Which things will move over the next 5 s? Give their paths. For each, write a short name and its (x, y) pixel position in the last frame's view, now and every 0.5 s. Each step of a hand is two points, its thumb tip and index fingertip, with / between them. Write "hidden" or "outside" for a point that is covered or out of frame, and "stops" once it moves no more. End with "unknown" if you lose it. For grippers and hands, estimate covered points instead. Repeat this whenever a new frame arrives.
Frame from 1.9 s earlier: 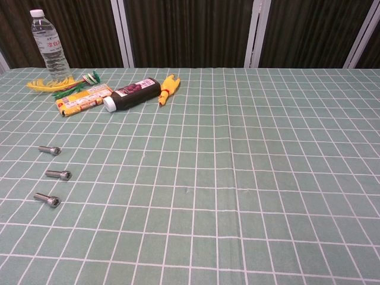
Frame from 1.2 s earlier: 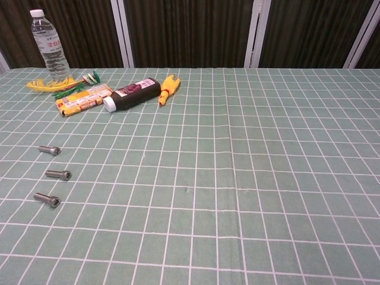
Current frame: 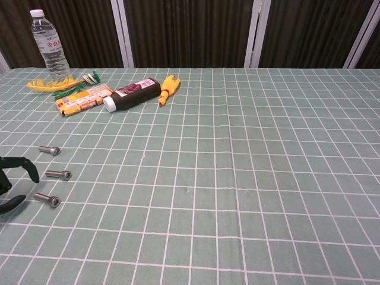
silver socket-head bolt: (47, 199) (47, 199) (47, 200) (44, 196) (47, 194) (50, 195) (50, 197) (56, 199) stops
left robot hand: (24, 197)/(37, 182) (32, 202)/(42, 189) (36, 204)/(43, 194) (34, 197)/(38, 189) (35, 194)/(38, 186) (38, 194)/(42, 186) (39, 195)/(43, 188) (41, 197)/(50, 186) (28, 175)/(42, 159) (33, 176)/(44, 162) (45, 176)/(53, 165)

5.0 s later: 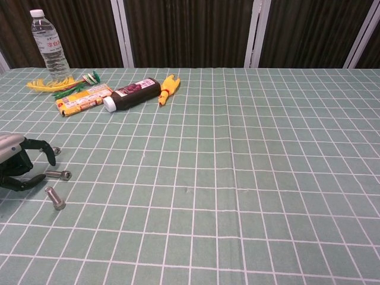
silver socket-head bolt: (59, 175) (59, 175) (58, 175) (55, 172) (47, 169) (34, 172) (29, 178) (32, 180) stops
left robot hand: (45, 176)/(53, 165) (47, 179)/(53, 171) (49, 179)/(52, 172) (46, 174)/(49, 167) (38, 169)/(42, 163) (24, 169)/(30, 163) (18, 176)/(26, 169) (22, 177)/(29, 170) (27, 175)/(33, 169) (30, 175)/(38, 169) (25, 176)/(39, 166)

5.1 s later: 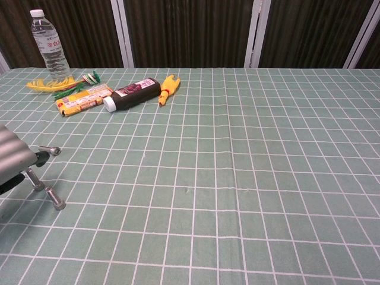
silver socket-head bolt: (50, 150) (50, 150) (50, 150) (50, 150) (50, 150) (50, 150) (47, 149) (42, 144) (31, 141) (23, 143) (19, 147)
left robot hand: (24, 176)/(39, 166) (5, 148)/(20, 134) (41, 136)/(49, 128) (54, 144)/(60, 137) (46, 151)/(52, 143) (46, 155)/(50, 147) (45, 153)/(45, 146) (39, 148)/(39, 141) (26, 142)/(28, 135) (16, 143)/(21, 137) (14, 147)/(20, 141)

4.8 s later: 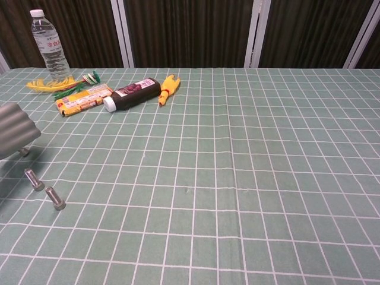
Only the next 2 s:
left robot hand: (13, 147)/(19, 141) (15, 147)/(21, 141) (18, 145)/(26, 140) (15, 145)/(39, 135) (3, 125)/(36, 102)

